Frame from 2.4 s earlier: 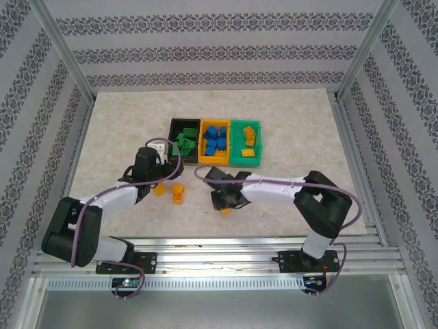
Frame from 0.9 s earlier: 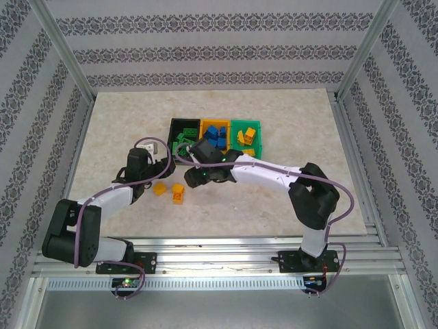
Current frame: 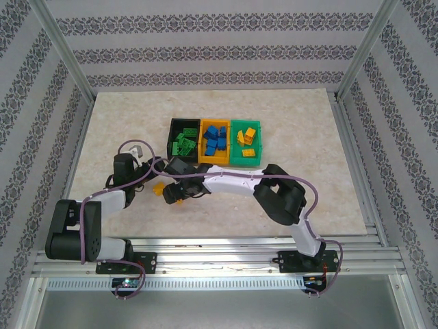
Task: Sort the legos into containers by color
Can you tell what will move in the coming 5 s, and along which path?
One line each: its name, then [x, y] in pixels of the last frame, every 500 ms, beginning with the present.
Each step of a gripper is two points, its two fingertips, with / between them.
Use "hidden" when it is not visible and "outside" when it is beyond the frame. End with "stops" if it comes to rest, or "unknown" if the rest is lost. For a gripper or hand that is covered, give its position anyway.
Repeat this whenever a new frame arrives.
yellow lego brick: [178, 198] [184, 192] [191, 185] hidden hidden [238, 147] stops
robot's right gripper: [170, 197]/[183, 191] [172, 196]/[181, 193] [183, 180]/[192, 178] [239, 142]/[248, 143] [236, 138]/[249, 139] [196, 174]/[208, 168] [175, 188]/[184, 179] [172, 192]/[181, 182] [175, 193]/[179, 187] [185, 184]/[190, 180] [227, 149]/[234, 148]

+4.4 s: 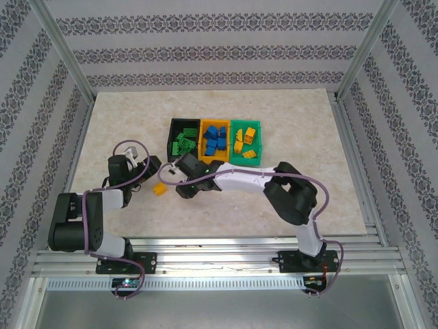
robot's left gripper: [151, 166]/[159, 160] [151, 165]/[159, 159] [151, 165]/[159, 159] [152, 166]/[160, 160] [152, 165]/[160, 159] [146, 171]/[156, 164] [148, 193]/[160, 185] [151, 190]/[165, 183] [153, 190]/[169, 186] [154, 192]/[166, 190] [156, 190]/[166, 189]
robot's right gripper: [182, 190]/[187, 185] [218, 155]/[224, 153] [242, 141]/[254, 143] [238, 153]/[251, 153] [241, 155]/[254, 154] [244, 160]/[257, 158] stops

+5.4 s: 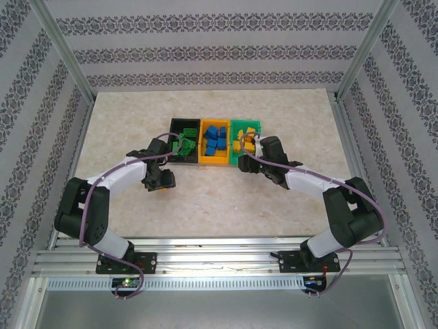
yellow lego brick: [162, 186] hidden hidden hidden hidden [249, 138] stops
robot's left gripper: [160, 187]/[170, 185] [180, 178]/[190, 177] [204, 151]/[213, 152] [229, 127]/[239, 129] [231, 132]/[247, 138] [202, 143]/[221, 150] [141, 159]/[166, 158] [120, 166]/[144, 161] [119, 168]/[144, 163] [121, 159]/[146, 156] [127, 156]/[151, 156]
robot's right gripper: [241, 160]/[254, 159] [241, 159]/[254, 158] [253, 155]/[266, 157] [261, 154]/[273, 157] [261, 153]/[273, 157] [266, 151]/[278, 155] [289, 146]/[304, 152] [314, 156]/[336, 169] [307, 160]/[332, 167] [299, 160]/[324, 164] [289, 154]/[312, 157]

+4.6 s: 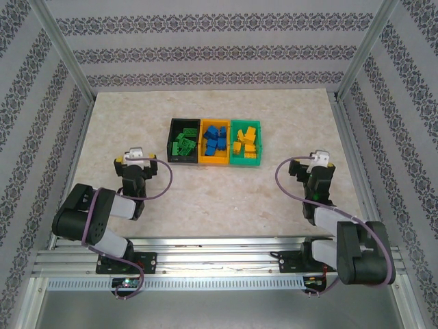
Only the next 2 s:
robot's right gripper: [298, 158]/[322, 162] [286, 155]/[309, 157] [280, 151]/[303, 149] stops

